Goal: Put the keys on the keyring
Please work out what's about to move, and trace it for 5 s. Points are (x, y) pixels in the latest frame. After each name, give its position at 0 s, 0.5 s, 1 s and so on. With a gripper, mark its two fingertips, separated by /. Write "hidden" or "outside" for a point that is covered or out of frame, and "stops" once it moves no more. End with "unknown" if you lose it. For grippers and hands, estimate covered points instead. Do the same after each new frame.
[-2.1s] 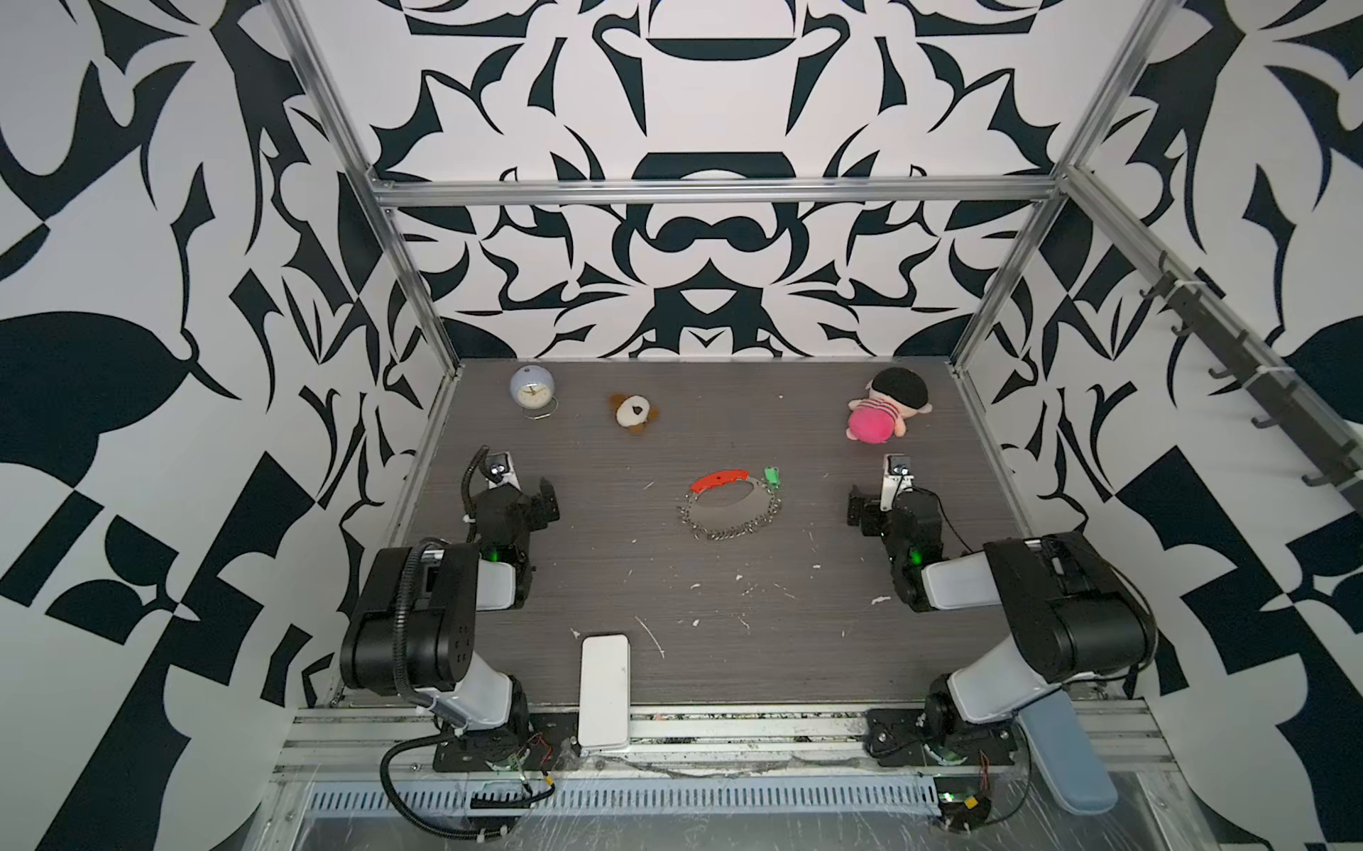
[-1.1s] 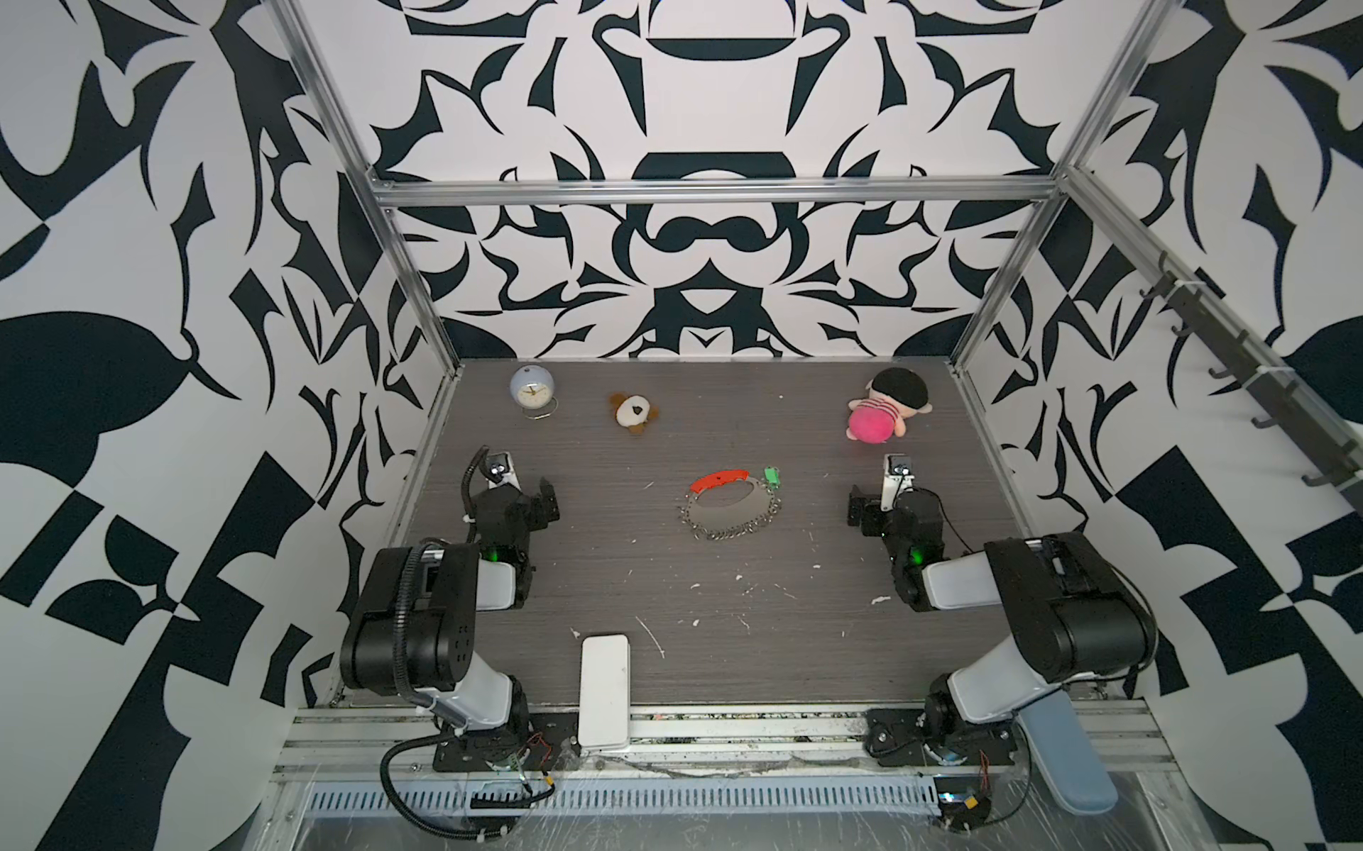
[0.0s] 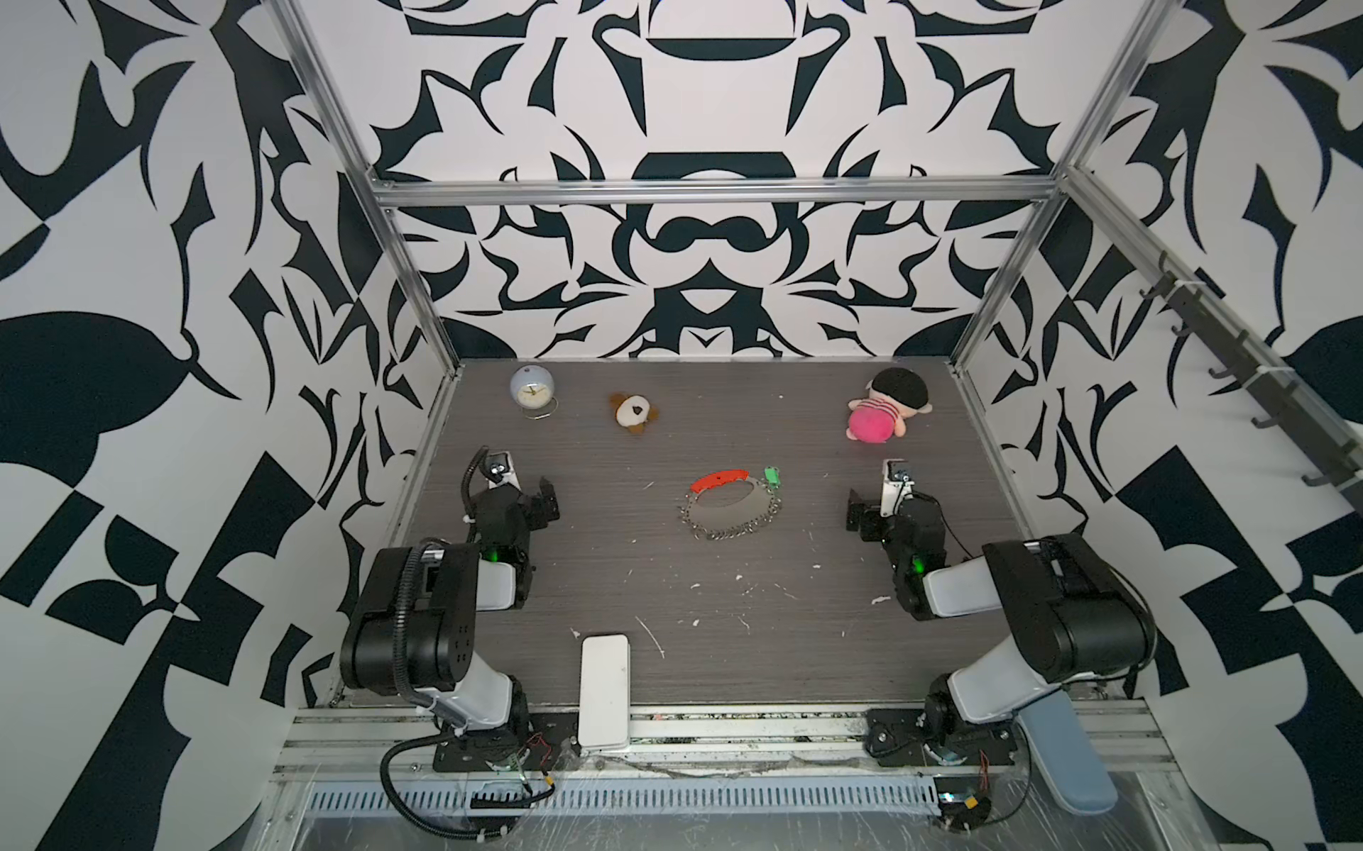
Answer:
robot's left gripper: (489, 491)/(541, 480) (475, 447)/(532, 430) (488, 468)/(531, 431) (644, 475)/(695, 478) (746, 461)/(766, 475) (759, 481)/(776, 488) stops
robot's right gripper: (855, 492)/(906, 491) (843, 473)/(900, 469) (863, 473)/(911, 492) (846, 498)/(883, 513) (857, 496)/(891, 512) stops

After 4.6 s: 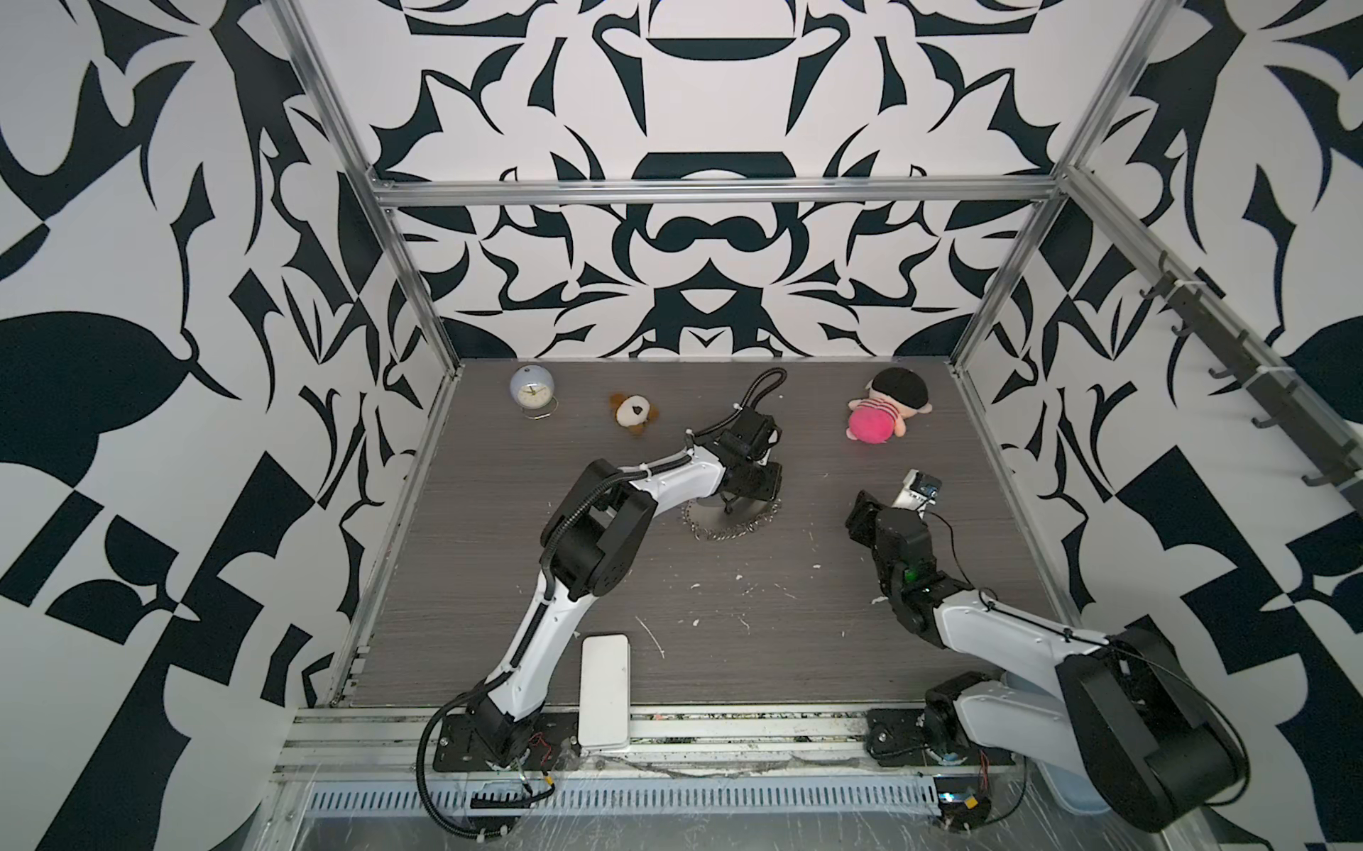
large metal keyring with red handle: (728, 504) (728, 504) (729, 504) (732, 502) (725, 501) (747, 495) (779, 479) (760, 474) (756, 473) (766, 466) (767, 468)
robot's left gripper: (766, 485)/(779, 487) (769, 482)/(782, 485) (771, 485)/(780, 487) (779, 484)/(779, 484) (768, 503)/(768, 503) (764, 463)/(764, 463) (762, 442)/(762, 442) (763, 429)/(763, 429) stops
robot's right gripper: (863, 494)/(895, 509) (863, 494)/(895, 509) (864, 493)/(895, 509) (865, 493)/(896, 509) (864, 492)/(895, 507) (821, 465)/(849, 470) (831, 458)/(865, 465) (799, 443)/(808, 443) (781, 433)/(786, 433) (779, 427)/(783, 426) (775, 422)/(776, 421)

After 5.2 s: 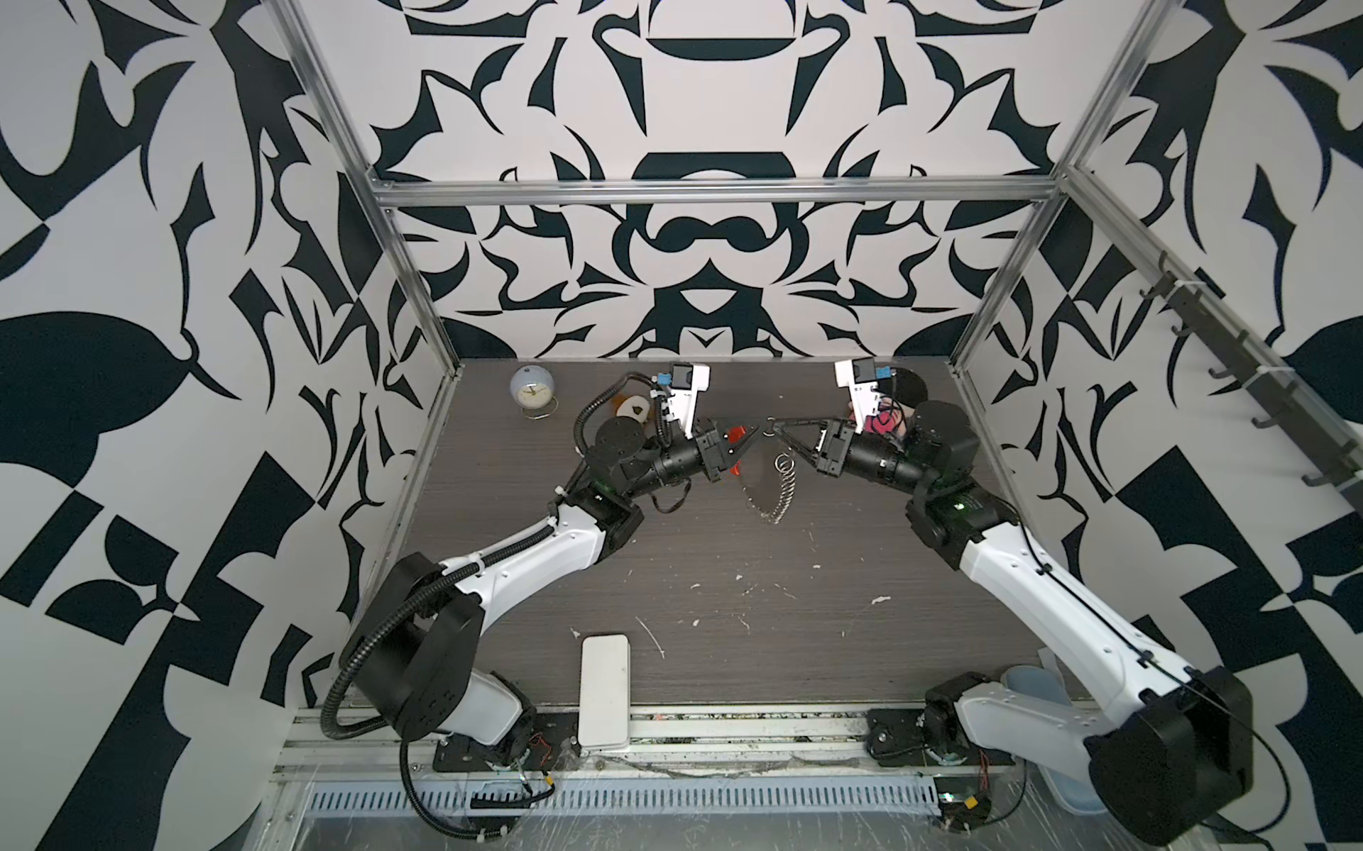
large metal keyring with red handle: (765, 472) (757, 463) (769, 470) (768, 480) (758, 487) (757, 487) (749, 485) (745, 485) (746, 483) (747, 481) (738, 461)
robot's left gripper: (764, 418)/(764, 418) (767, 416)/(767, 416) (760, 421)/(768, 425) (724, 455)/(735, 468) (740, 460)/(747, 473) (740, 452)/(744, 461) (742, 445)/(746, 454) (744, 448)/(745, 451) (741, 449)/(741, 449) (742, 447)/(742, 447) (735, 435)/(735, 435)
robot's right gripper: (774, 425)/(775, 424) (774, 424)/(774, 424) (776, 433)/(776, 433) (780, 444)/(780, 444) (761, 456)/(761, 456) (759, 459)/(759, 459) (752, 450)/(752, 450) (748, 448)/(748, 448) (747, 448)/(747, 448) (759, 446)/(761, 445) (781, 429)/(789, 428)

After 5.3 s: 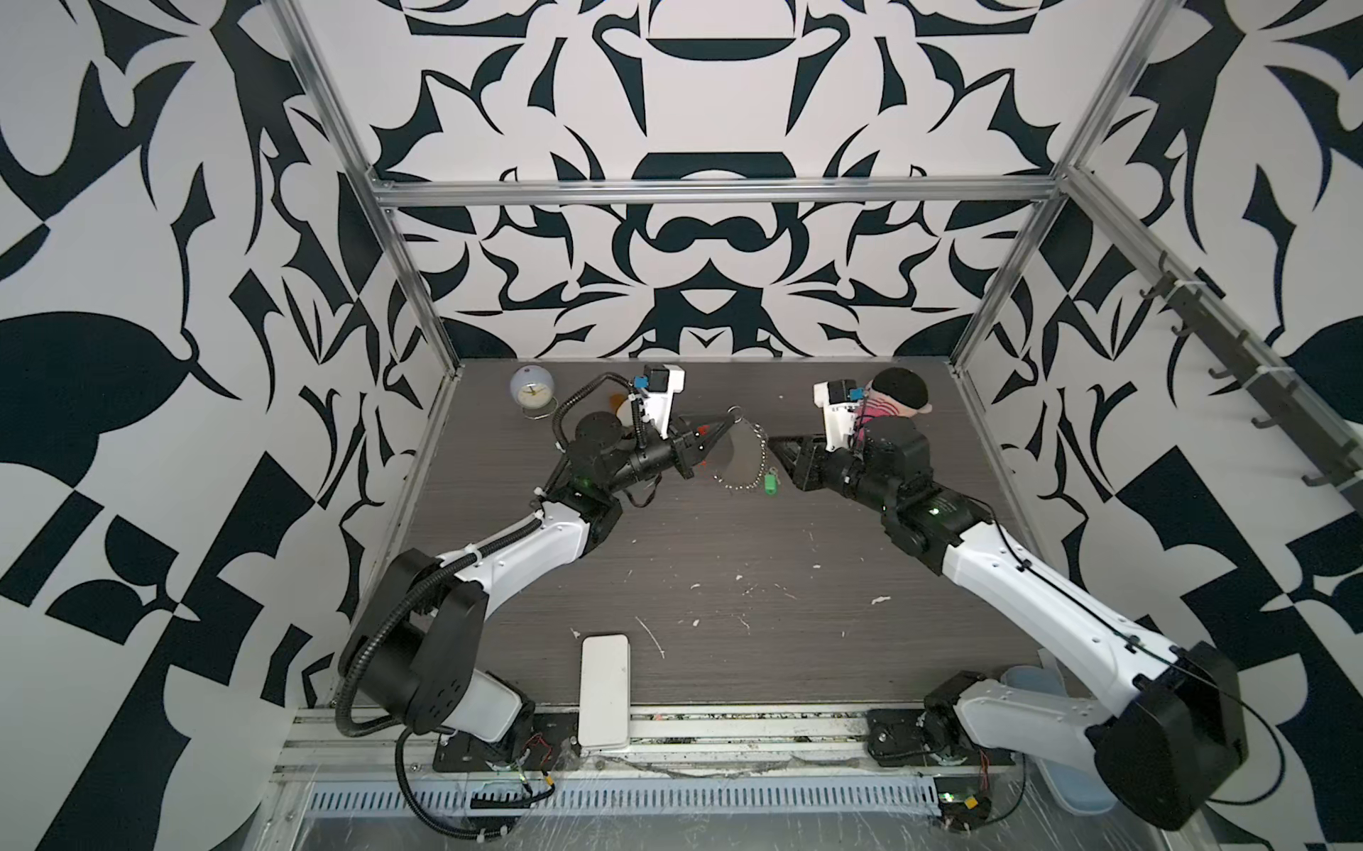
large metal keyring with red handle: (733, 449) (735, 447) (737, 445) (739, 443) (739, 445) (738, 443) (750, 451) stops
robot's right gripper: (770, 441)/(777, 440) (742, 450)/(749, 450) (764, 449)/(773, 447) (779, 416)/(792, 411) (753, 432)/(764, 426) (748, 438)/(755, 434) (774, 416)/(782, 411) (767, 408)/(772, 404) (769, 404)/(771, 403) (760, 415)/(760, 415) (759, 416)/(759, 416)

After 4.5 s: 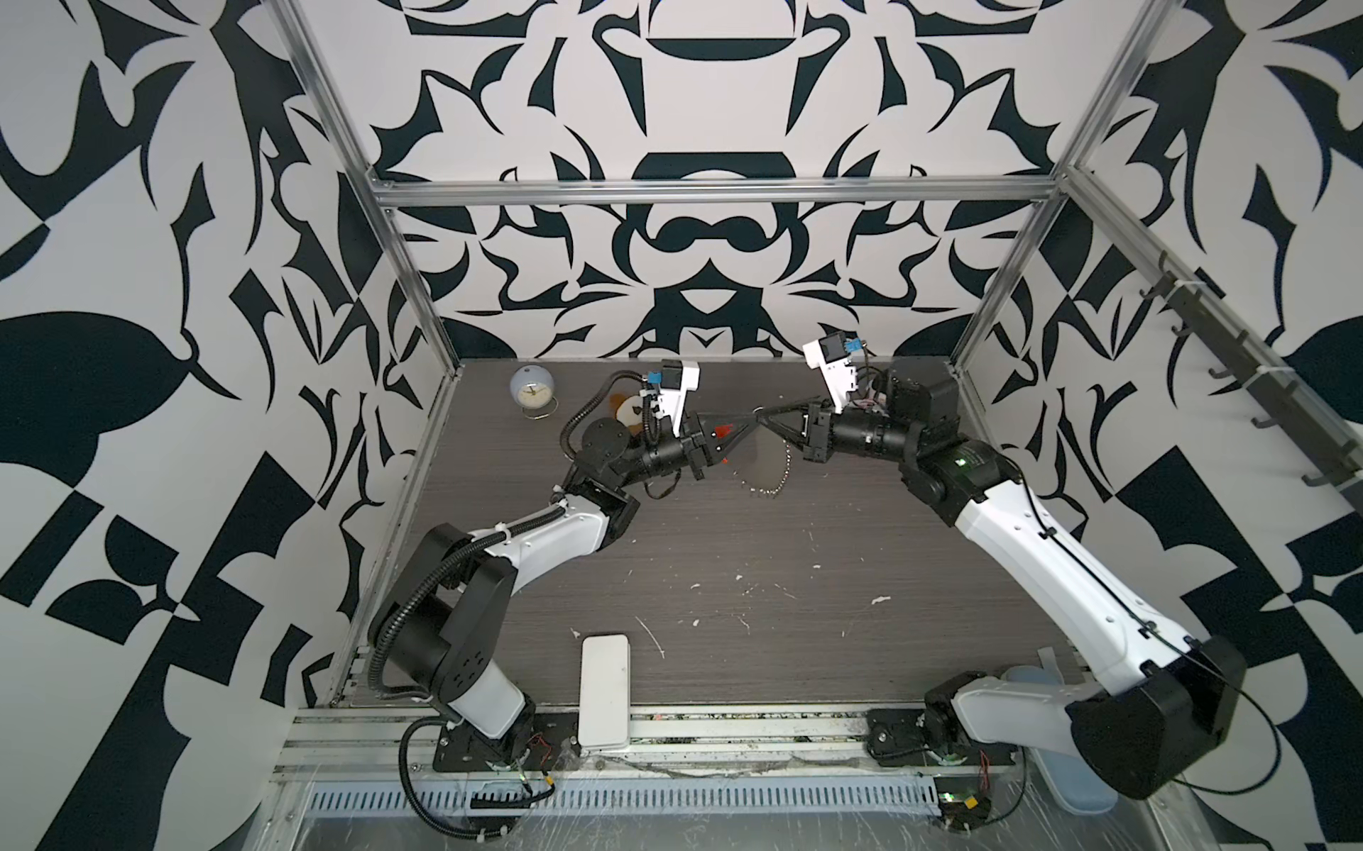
robot's right gripper: (760, 415)/(760, 415) (759, 416)/(759, 416) (760, 419)/(763, 417) (763, 422)/(769, 417) (769, 417)/(775, 413) (783, 453)/(796, 444) (760, 458)/(775, 448) (770, 445)/(778, 440) (772, 448)/(774, 446) stops

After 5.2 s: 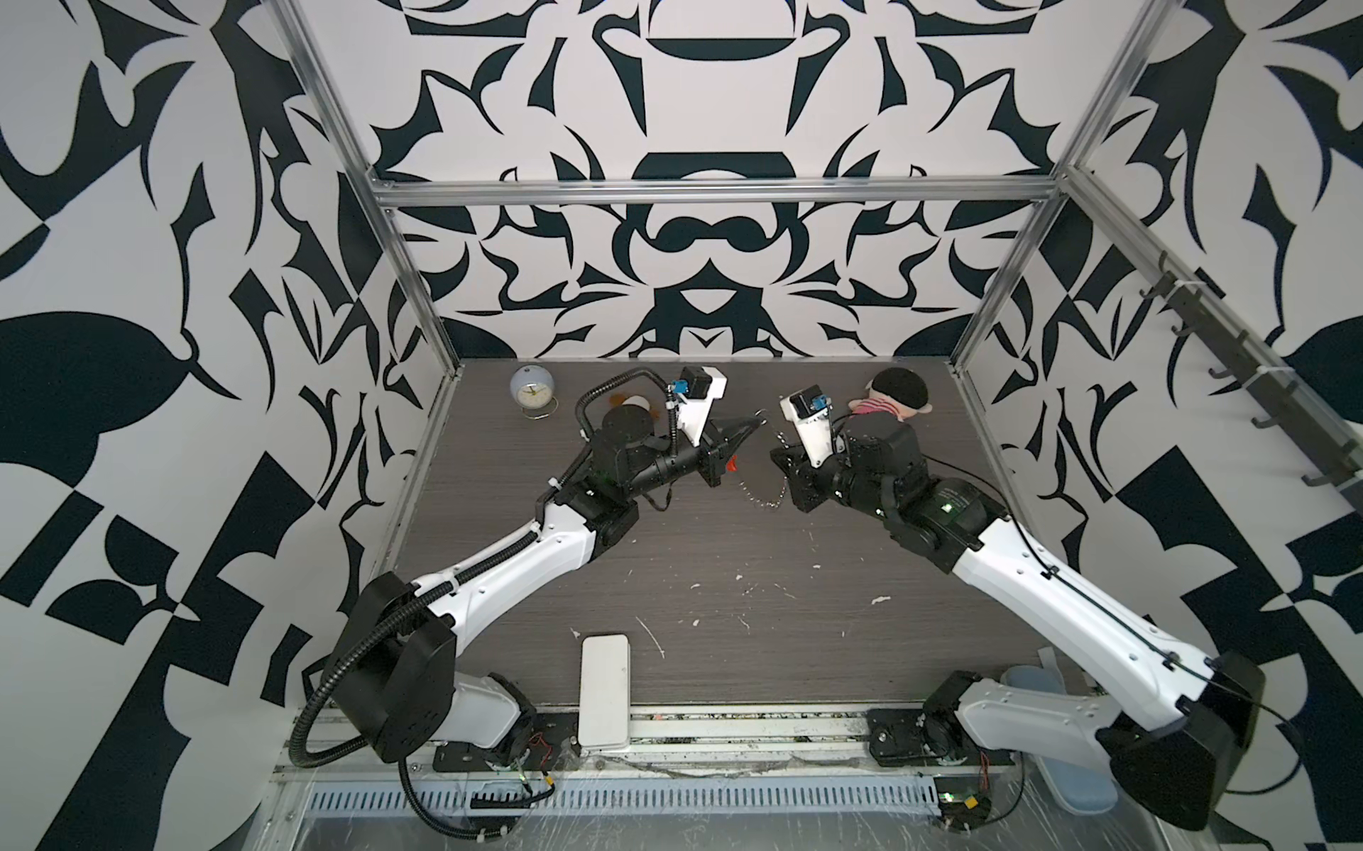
robot's right gripper: (774, 455)/(777, 453) (770, 455)/(772, 454) (771, 458)/(774, 457) (771, 462)/(773, 460) (767, 458)/(770, 457) (765, 455)/(767, 453) (757, 457)/(777, 442) (794, 409)/(803, 404) (777, 418)/(780, 416) (768, 423)/(770, 422) (764, 429)/(766, 428)

